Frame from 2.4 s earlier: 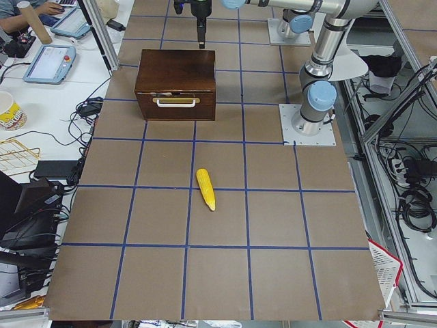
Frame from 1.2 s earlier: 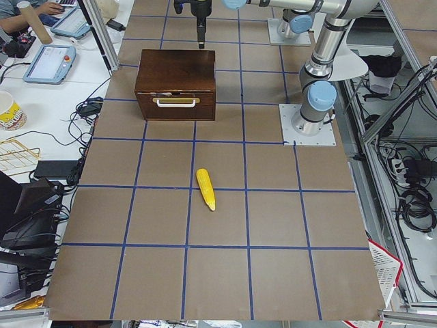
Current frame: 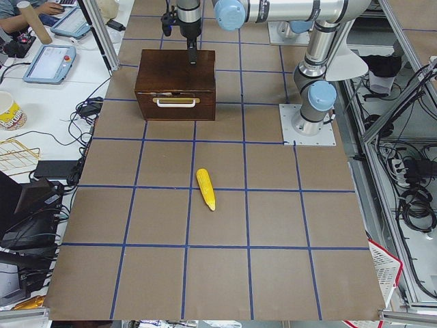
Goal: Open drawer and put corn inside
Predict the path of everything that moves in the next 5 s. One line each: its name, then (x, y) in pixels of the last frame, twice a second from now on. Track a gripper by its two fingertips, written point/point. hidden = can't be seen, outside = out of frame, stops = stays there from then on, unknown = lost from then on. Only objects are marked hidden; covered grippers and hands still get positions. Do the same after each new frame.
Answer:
robot's left gripper: (193, 67)/(194, 52) (188, 98)/(188, 79) (183, 116)/(184, 97) (176, 121)/(178, 102) (175, 124)/(177, 105) (174, 122)/(175, 103) (175, 122)/(176, 103) (176, 123)/(177, 104) (176, 124)/(177, 105) stops

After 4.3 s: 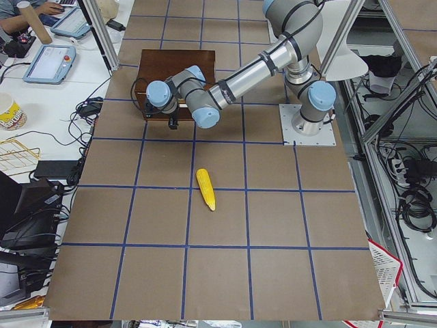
wooden drawer with white handle: (176, 101) (176, 101) (176, 103) (176, 105) (176, 107) (177, 109) (177, 110) (177, 112) stops
robot's left gripper: (177, 124)/(177, 106) (177, 126)/(177, 107) (178, 128)/(178, 110) (178, 129)/(178, 111) (178, 132)/(179, 114) (178, 134)/(179, 116) (180, 140)/(180, 121) (181, 144)/(181, 125) stops

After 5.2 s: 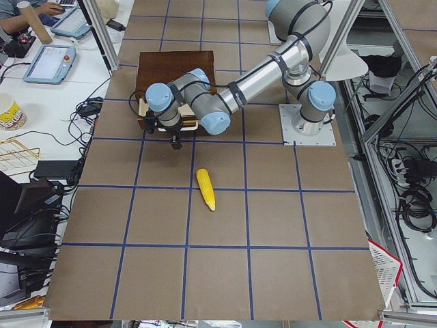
yellow corn cob: (206, 189) (206, 189) (206, 189) (206, 189) (206, 189) (206, 189) (206, 189) (206, 189) (201, 184) (189, 171) (177, 158)
robot's left gripper: (180, 146)/(180, 127) (185, 152)/(190, 133) (198, 169)/(212, 153) (199, 183)/(218, 173) (194, 181)/(213, 176) (194, 182)/(214, 178) (196, 186)/(216, 181) (199, 188)/(214, 184) (200, 188)/(208, 186) (192, 185)/(197, 184) (171, 160)/(176, 158)

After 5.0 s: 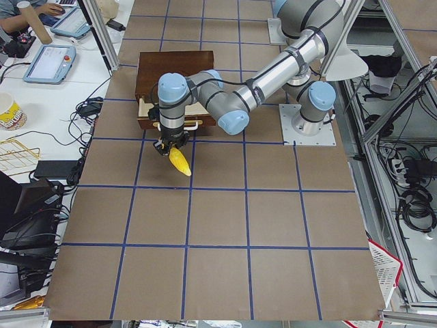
yellow corn cob: (176, 157) (170, 130) (170, 118) (171, 107) (172, 100) (174, 105) (176, 109) stops
robot's left gripper: (170, 159)/(176, 156) (164, 134)/(168, 130) (166, 118)/(168, 113) (166, 107)/(167, 102) (170, 107)/(170, 103) (173, 111)/(173, 106) (174, 113)/(173, 105) (173, 112)/(173, 96) (177, 92)/(178, 77) (189, 60)/(191, 46) (197, 52)/(199, 38)

